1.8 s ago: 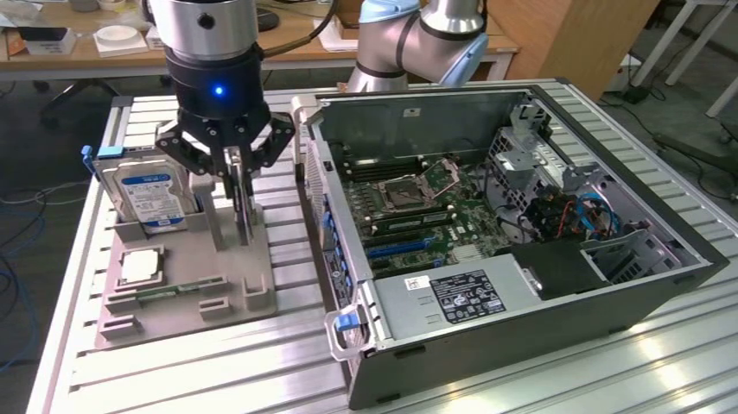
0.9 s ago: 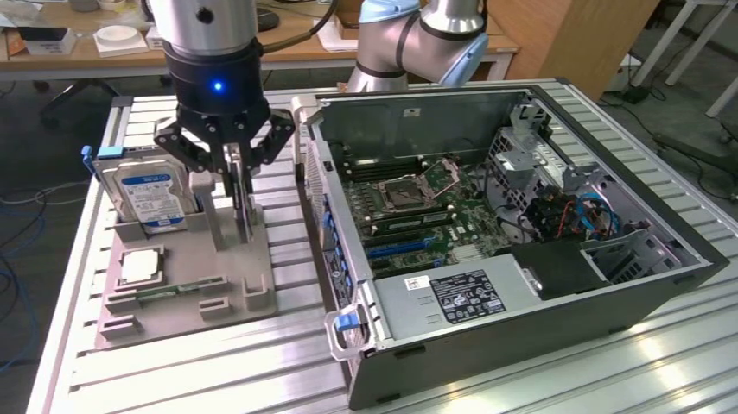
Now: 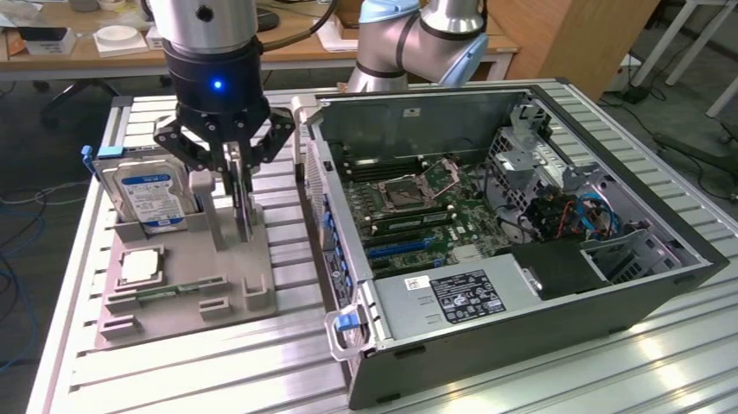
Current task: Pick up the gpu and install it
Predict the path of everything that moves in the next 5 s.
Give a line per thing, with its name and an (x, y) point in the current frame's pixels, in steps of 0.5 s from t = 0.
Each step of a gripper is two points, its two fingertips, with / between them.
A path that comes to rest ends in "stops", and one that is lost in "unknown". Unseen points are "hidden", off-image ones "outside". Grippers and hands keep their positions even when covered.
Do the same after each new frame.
graphics card: (241, 186) (240, 185) (239, 181) (239, 177) (238, 173) (238, 170) (238, 168) (237, 166) (237, 164) stops
gripper: (246, 189)/(231, 191) (246, 189)/(231, 191) (245, 185)/(230, 187) (245, 181)/(230, 183) (244, 178)/(229, 180) (244, 175)/(229, 177) (244, 173)/(228, 175) (243, 171)/(228, 173) stops

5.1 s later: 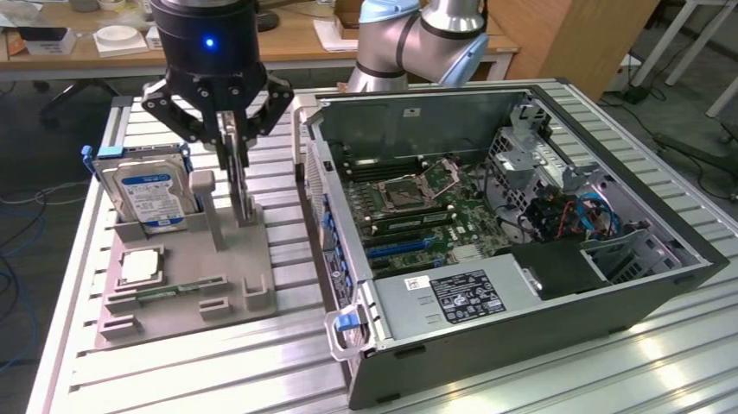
graphics card: (235, 160) (235, 158) (235, 155) (234, 153) (234, 151) (233, 148) (233, 146) (232, 143) (232, 140) stops
gripper: (242, 165)/(226, 167) (242, 163)/(226, 165) (242, 162)/(226, 164) (241, 159)/(225, 161) (241, 157)/(225, 159) (240, 154)/(224, 156) (240, 152)/(224, 154) (240, 150)/(223, 152) (239, 148)/(223, 150) stops

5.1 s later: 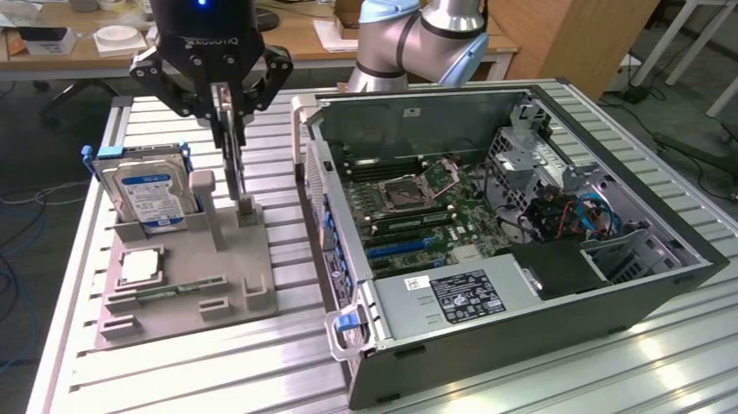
graphics card: (231, 135) (230, 131) (230, 126) (228, 121) (227, 117) (227, 118) (227, 119) (232, 120) (241, 119) (254, 119) (261, 118)
gripper: (239, 144)/(222, 145) (238, 141)/(221, 142) (237, 137)/(221, 139) (237, 133)/(220, 135) (236, 128)/(219, 129) (236, 127)/(219, 129) (236, 134)/(219, 136) (240, 134)/(222, 135) (250, 133)/(233, 135) (261, 132)/(244, 134) (268, 132)/(251, 133)

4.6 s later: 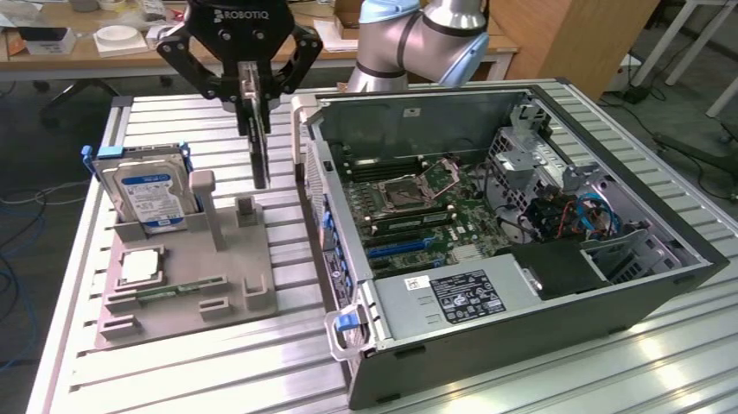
graphics card: (256, 118) (262, 118) (268, 118) (274, 117) (281, 117) (286, 117) (290, 117) (298, 117) (311, 117) (322, 117) (329, 117)
gripper: (263, 132)/(246, 134) (269, 132)/(252, 133) (274, 131)/(257, 133) (279, 131)/(263, 132) (285, 130)/(269, 132) (290, 130)/(274, 132) (294, 130)/(277, 131) (299, 129)/(283, 131) (317, 128)/(302, 130) (324, 128)/(309, 129) (331, 127)/(315, 129)

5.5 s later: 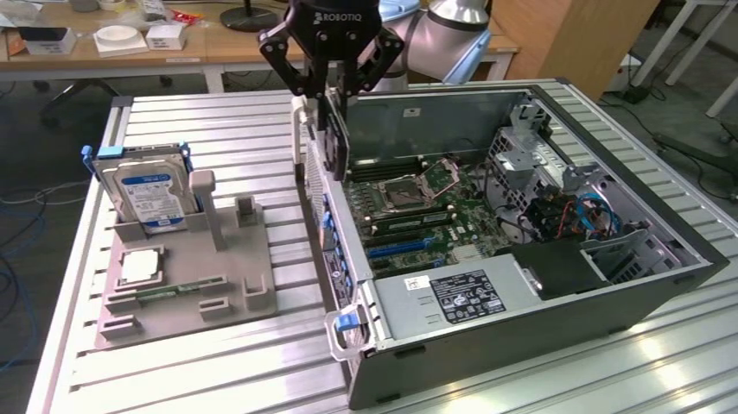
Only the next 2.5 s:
graphics card: (334, 117) (341, 117) (347, 117) (354, 117) (360, 117) (367, 117)
gripper: (336, 127)/(321, 128) (341, 127)/(326, 128) (348, 126)/(333, 127) (354, 126)/(339, 127) (362, 125)/(347, 126) (367, 125)/(353, 126)

